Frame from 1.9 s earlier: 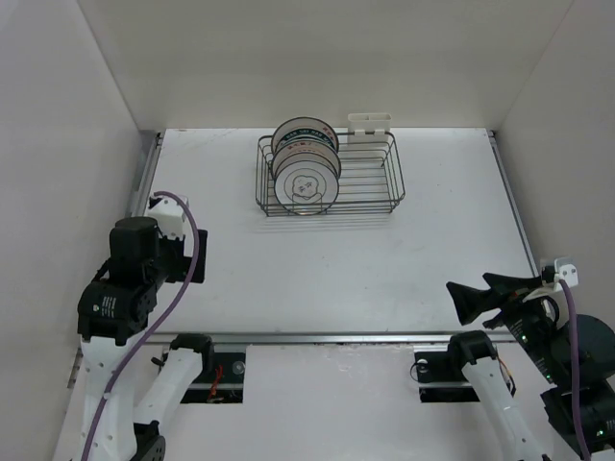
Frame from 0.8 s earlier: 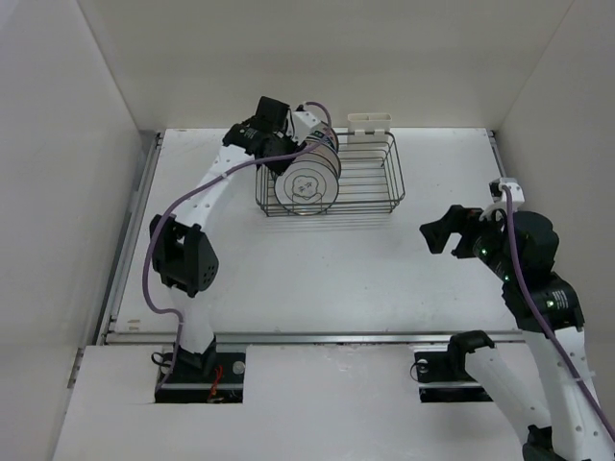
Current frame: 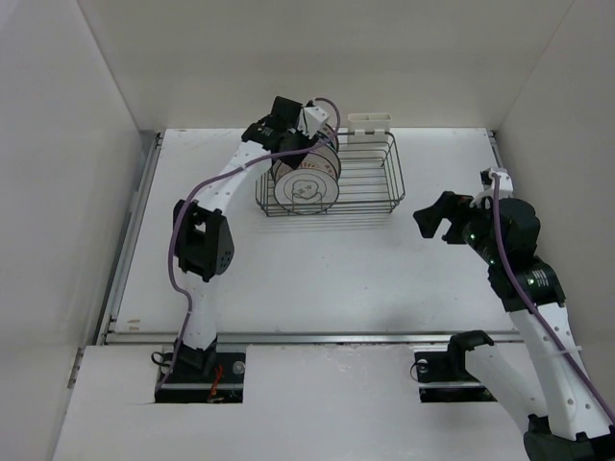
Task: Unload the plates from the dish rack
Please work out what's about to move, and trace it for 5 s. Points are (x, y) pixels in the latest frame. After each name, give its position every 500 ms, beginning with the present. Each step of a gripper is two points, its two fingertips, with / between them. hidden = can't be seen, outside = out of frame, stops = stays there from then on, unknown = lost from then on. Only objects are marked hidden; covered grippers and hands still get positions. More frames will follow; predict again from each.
white plate with thin dark rim: (307, 191) (307, 189) (307, 187) (309, 182) (293, 184) (298, 206) (299, 210) (299, 210) (299, 209) (302, 200) (297, 162)
robot's left gripper: (286, 150)/(297, 159) (289, 141)/(299, 150) (291, 167)/(298, 175) (291, 166)/(294, 168) (267, 132)/(269, 134) (257, 160)/(277, 176) (261, 171)/(279, 182) (269, 169)/(285, 181) (278, 195)/(281, 197) (281, 183)/(284, 186) (276, 147)/(279, 149)
robot's right gripper: (416, 212)/(447, 214) (413, 215)/(444, 216) (412, 216)/(442, 217) (410, 217)/(440, 218) (408, 217)/(438, 217) (406, 217)/(435, 217) (405, 222)/(434, 222) stops

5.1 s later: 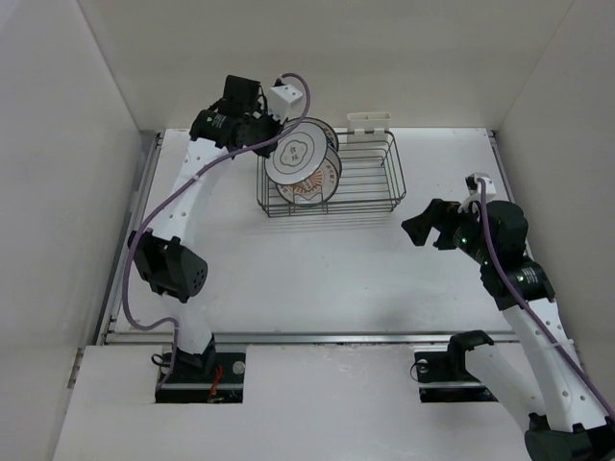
white plate with thin dark rim: (296, 153) (303, 233) (293, 274) (293, 274) (293, 274) (293, 274) (293, 274) (293, 274) (291, 276) stops
orange sunburst plate: (307, 178) (307, 178) (307, 178) (306, 176) (305, 176) (296, 170) (302, 155) (302, 179) (290, 263) (291, 269) (293, 272)
wire dish rack: (331, 172) (331, 172) (330, 172) (329, 171) (329, 171) (327, 173) (324, 176) (324, 176) (324, 176) (322, 177) (318, 179)
robot's left gripper: (275, 145)/(277, 147) (281, 216)/(282, 218) (277, 255)/(278, 256) (261, 239)/(278, 254) (231, 193)/(258, 212) (217, 200)/(247, 215) (217, 201)/(247, 215) (213, 157)/(242, 161) (245, 174)/(256, 175) (252, 177)/(254, 177) (245, 192)/(247, 192)
robot's right gripper: (403, 222)/(432, 222) (401, 222)/(429, 222) (375, 216)/(401, 216) (338, 167)/(357, 163) (326, 166)/(339, 161) (324, 164)/(324, 164) (334, 136)/(334, 135) (324, 217)/(324, 217) (313, 262)/(313, 262) (310, 265)/(323, 263) (320, 256)/(340, 251)

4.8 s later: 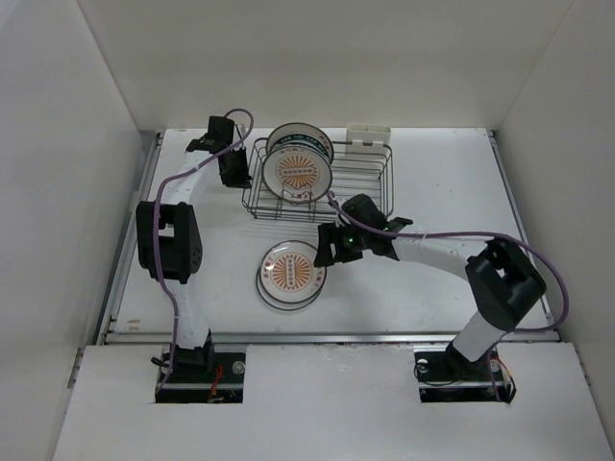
orange sunburst plate: (297, 174) (295, 176) (294, 177) (298, 174) (286, 151) (264, 119) (219, 174) (204, 233) stops
robot's left gripper: (247, 187)/(249, 187) (231, 197)/(252, 191) (245, 137)/(274, 146) (278, 158)/(284, 163) (275, 150)/(278, 152) (243, 123)/(246, 124) (165, 200)/(167, 198) (176, 244)/(179, 242) (165, 259)/(184, 246) (189, 211)/(220, 210) (244, 186)/(266, 188)
robot's right gripper: (315, 264)/(333, 260) (317, 232)/(342, 223) (333, 212)/(361, 204) (340, 216)/(368, 208) (341, 220)/(369, 213) (341, 219)/(369, 213) (341, 213)/(369, 209) (330, 181)/(359, 176) (317, 159)/(344, 152) (323, 159)/(328, 157) (327, 166)/(329, 165)

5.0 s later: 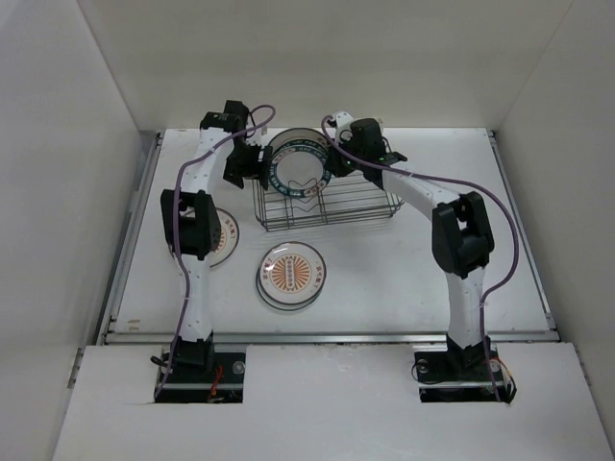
green-rimmed plate: (300, 171) (313, 139) (313, 176) (296, 250) (291, 276) stops
robot's left gripper: (244, 186)/(266, 188) (250, 184)/(253, 184) (250, 180)/(253, 180) (250, 180)/(253, 180) (249, 178)/(256, 177) (235, 144)/(259, 148) (292, 135)/(304, 150) (288, 138)/(297, 151) (287, 141)/(288, 143) stops
robot's right gripper: (327, 166)/(329, 165) (340, 137)/(340, 137) (349, 159)/(350, 159) (322, 264)/(322, 264) (314, 265)/(324, 265) (310, 244)/(331, 238) (332, 191)/(359, 185) (340, 213)/(367, 206) (341, 215)/(368, 208) stops

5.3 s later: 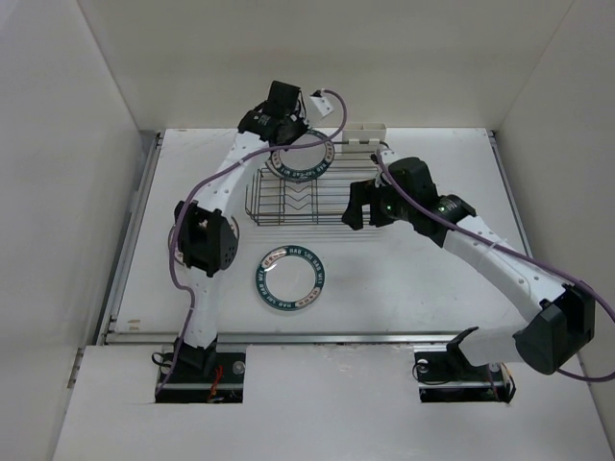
green-rimmed plate: (302, 156) (294, 149) (291, 156) (290, 165) (293, 167) (296, 167) (299, 178) (293, 246) (293, 268) (291, 275) (289, 277)
robot's left gripper: (285, 133)/(287, 136) (280, 127)/(281, 129) (279, 138)/(281, 140) (279, 143)/(281, 145) (283, 145)/(285, 147) (282, 140)/(284, 142) (235, 86)/(275, 108) (164, 105)/(213, 116) (172, 137)/(216, 148) (198, 137)/(236, 155) (253, 129)/(279, 150)
robot's right gripper: (343, 218)/(370, 212) (344, 219)/(371, 212) (329, 185)/(355, 175) (326, 163)/(339, 141) (317, 168)/(325, 147) (311, 157)/(311, 157) (327, 156)/(327, 156) (315, 242)/(315, 242) (313, 258)/(316, 258) (309, 277)/(332, 267) (318, 261)/(343, 249)

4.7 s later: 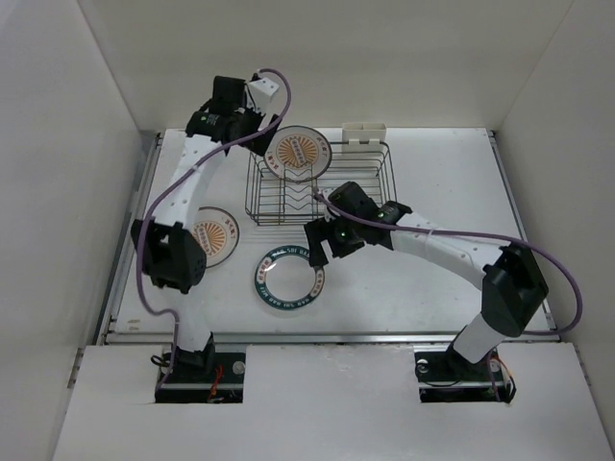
orange sunburst plate: (204, 237) (204, 237) (204, 237) (204, 237) (204, 237) (204, 237) (208, 235) (214, 230) stops
orange sunburst plate: (298, 154) (298, 154) (298, 155) (297, 141) (269, 105) (229, 144) (210, 206) (210, 228) (211, 231) (218, 232) (219, 231)
wire dish rack: (321, 181) (321, 181) (321, 181) (326, 172) (329, 167) (329, 167) (327, 167) (326, 168) stops
robot's left gripper: (233, 125)/(264, 144) (270, 120)/(290, 139) (281, 133)/(288, 142) (281, 133)/(282, 135) (265, 97)/(267, 99) (172, 140)/(175, 140) (183, 214)/(186, 213) (184, 232)/(186, 231) (175, 242)/(183, 240) (176, 238)/(200, 237) (153, 213)/(184, 214)
robot's right gripper: (311, 263)/(336, 252) (329, 250)/(356, 239) (333, 250)/(360, 239) (334, 252)/(361, 240) (346, 214)/(377, 208) (388, 149)/(417, 152) (385, 168)/(396, 169) (390, 178)/(390, 178) (391, 186)/(391, 186) (390, 186)/(391, 186) (378, 181)/(406, 183)

